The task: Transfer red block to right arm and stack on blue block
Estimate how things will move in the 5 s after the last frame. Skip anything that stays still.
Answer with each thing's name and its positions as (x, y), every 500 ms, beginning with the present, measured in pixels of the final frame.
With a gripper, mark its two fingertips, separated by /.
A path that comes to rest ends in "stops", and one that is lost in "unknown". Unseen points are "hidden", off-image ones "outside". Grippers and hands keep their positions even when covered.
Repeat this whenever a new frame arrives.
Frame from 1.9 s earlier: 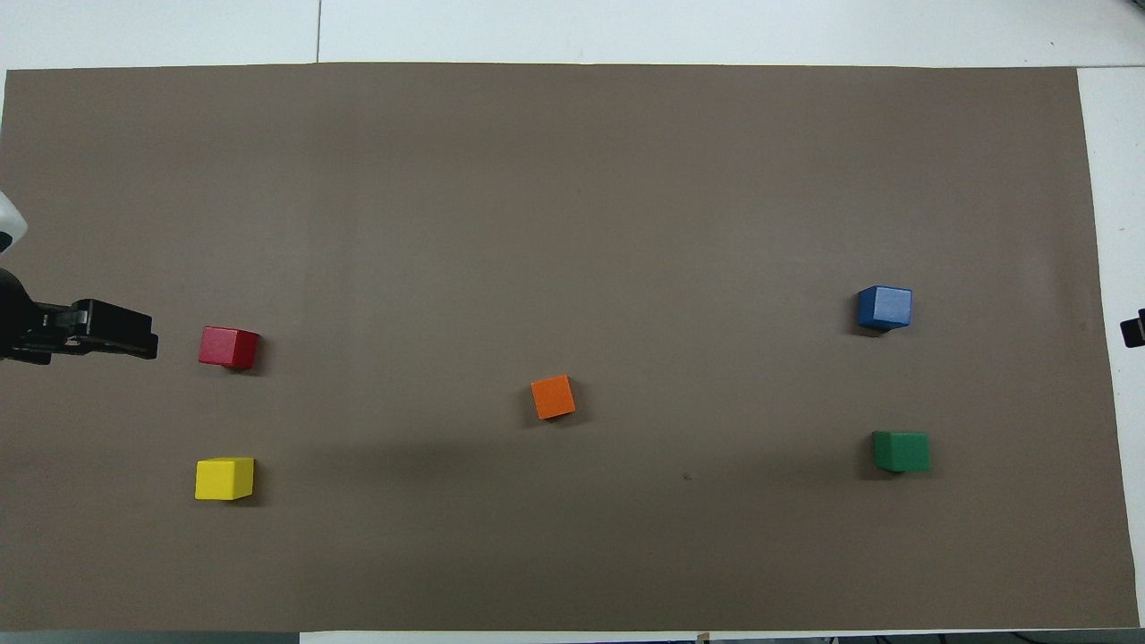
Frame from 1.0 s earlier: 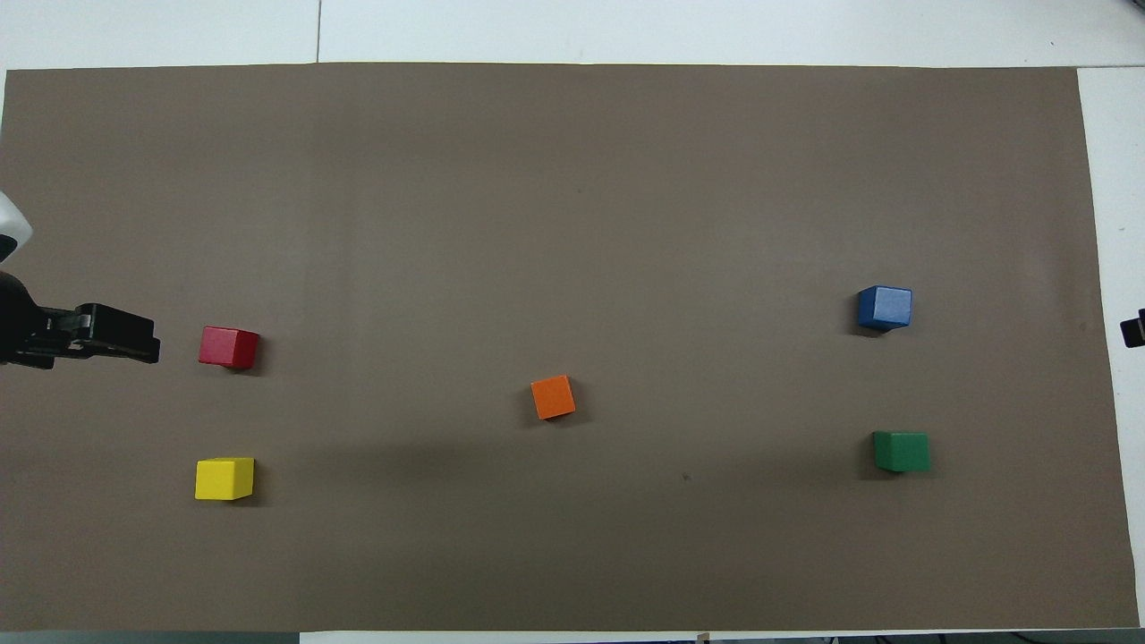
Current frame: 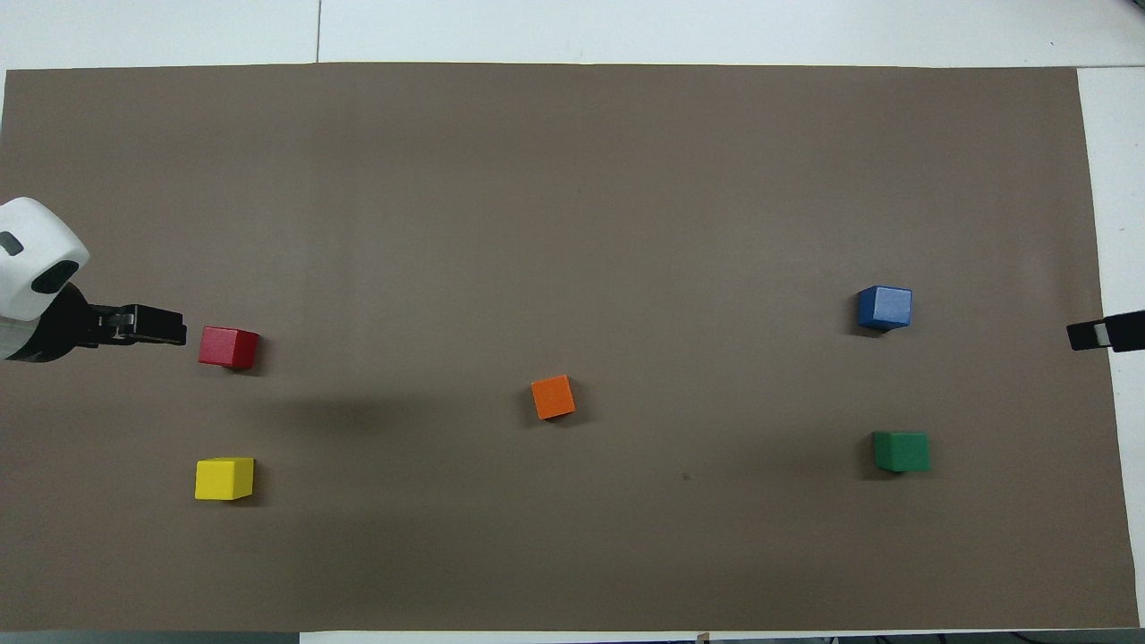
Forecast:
red block: (229, 347) (229, 347) (229, 347) (229, 347) (231, 347) (219, 339) (188, 315) (222, 302) (291, 302) (358, 291) (425, 295)
robot's left gripper: (177, 333)/(94, 336) (227, 347)/(155, 349) (250, 343)/(183, 343) (245, 347)/(180, 344) (250, 355)/(190, 347) (235, 348)/(198, 346) (198, 297)/(158, 318) (241, 281)/(213, 323) (304, 277)/(289, 328) (374, 267)/(362, 324) (440, 265)/(429, 326)
robot's right gripper: outside/(1077, 336) (1048, 341)/(1022, 349) (975, 371)/(992, 381) (921, 376)/(974, 385) (857, 373)/(923, 380) (787, 377)/(863, 372) (716, 370)/(777, 363) (628, 351)/(687, 349) (592, 349)/(646, 350) (558, 339)/(605, 343) (501, 331)/(547, 335)

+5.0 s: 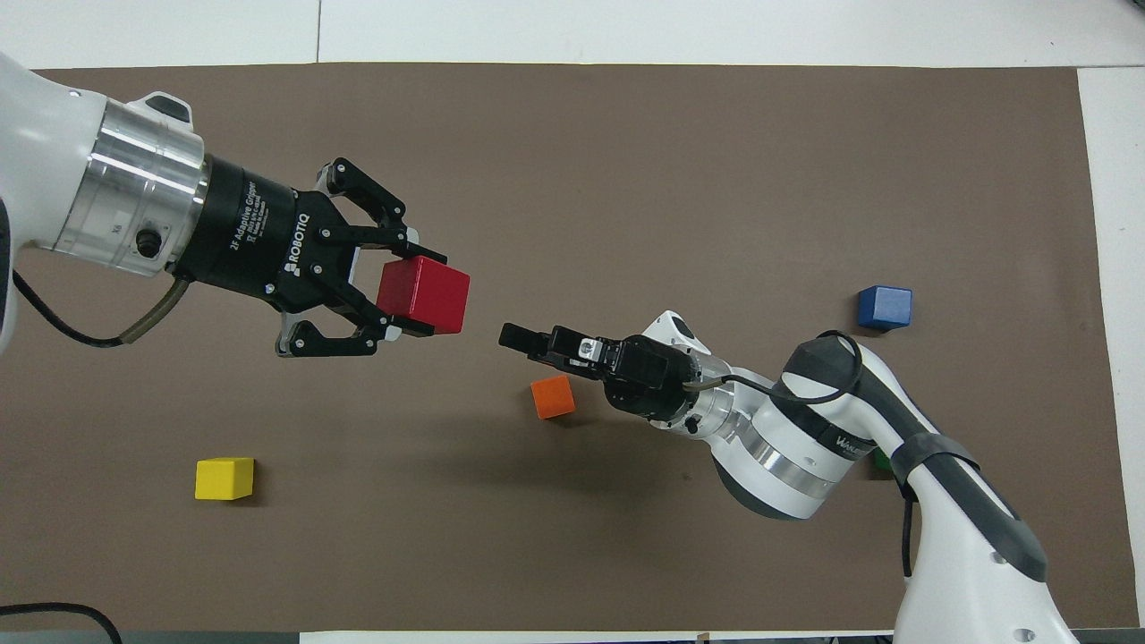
red block: (424, 295) (439, 295) (442, 295) (451, 295) (454, 297) (454, 296) (456, 295) (462, 285) (481, 271) (544, 233) (619, 209)
robot's left gripper: (438, 266)/(426, 327) (453, 266)/(441, 327) (456, 266)/(444, 328) (466, 267)/(454, 328) (468, 267)/(456, 329) (468, 266)/(456, 328) (467, 264)/(456, 326) (459, 240)/(437, 348) (459, 239)/(438, 347) (453, 233)/(433, 343) (421, 230)/(400, 337)
robot's right gripper: (503, 332)/(549, 336) (477, 323)/(524, 328) (457, 303)/(505, 312) (451, 295)/(494, 309) (421, 292)/(466, 307) (419, 288)/(448, 294) (419, 286)/(448, 292) (420, 273)/(446, 278) (426, 266)/(453, 271) (495, 224)/(521, 227) (569, 201)/(590, 198)

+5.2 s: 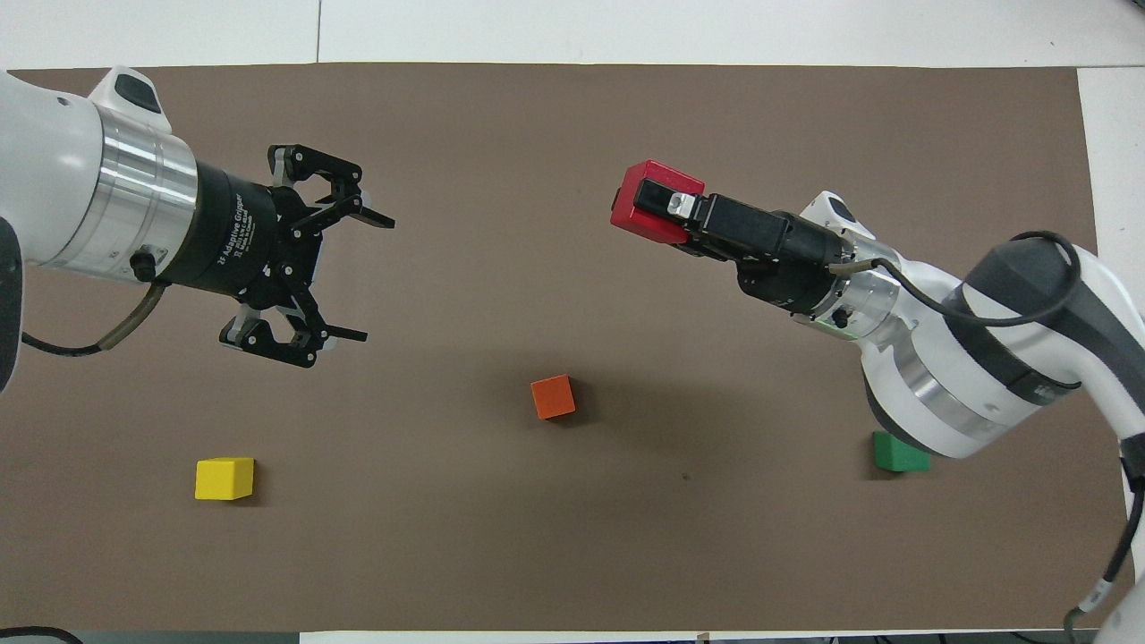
red block: (657, 202) (734, 234) (807, 283) (887, 316) (969, 346) (1024, 362) (994, 343) (938, 316) (913, 303) stops
robot's left gripper: (385, 227)/(361, 331) (281, 236)/(224, 321) (217, 261)/(128, 311) (161, 304)/(62, 318) (153, 289)/(53, 303) (153, 291)/(53, 305) (144, 287)/(44, 302) (152, 288)/(53, 301) (160, 295)/(60, 308) (164, 300)/(65, 312) (166, 280)/(67, 292)
robot's right gripper: (613, 198)/(634, 191) (693, 239)/(706, 228) (774, 290)/(770, 281) (844, 335)/(819, 334) (967, 347)/(922, 351) (1054, 368)/(997, 373) (1006, 352)/(954, 354) (946, 318)/(901, 318) (928, 304)/(888, 302) (917, 301)/(878, 299) (930, 301)/(891, 298)

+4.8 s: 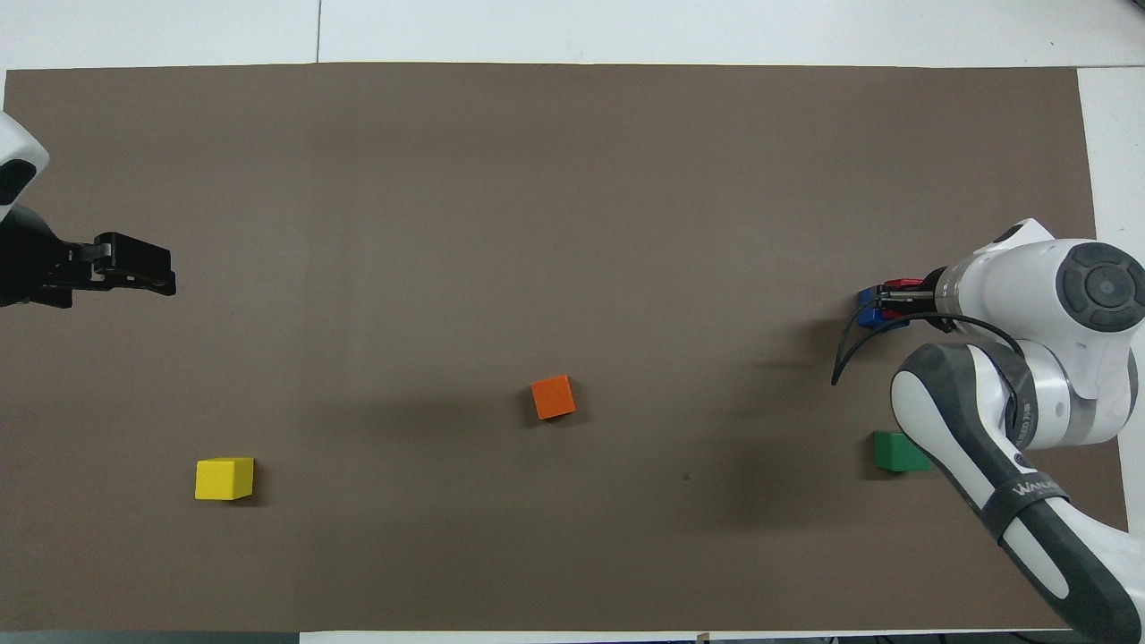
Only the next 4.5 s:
robot's right gripper: (921, 301)/(882, 298) (928, 302)/(889, 298) (920, 302)/(882, 299) (930, 302)/(875, 298) (938, 300)/(872, 295) (991, 261)/(917, 261) (1099, 267)/(1009, 272) outside/(1051, 302) outside/(1067, 299) outside/(1074, 290)

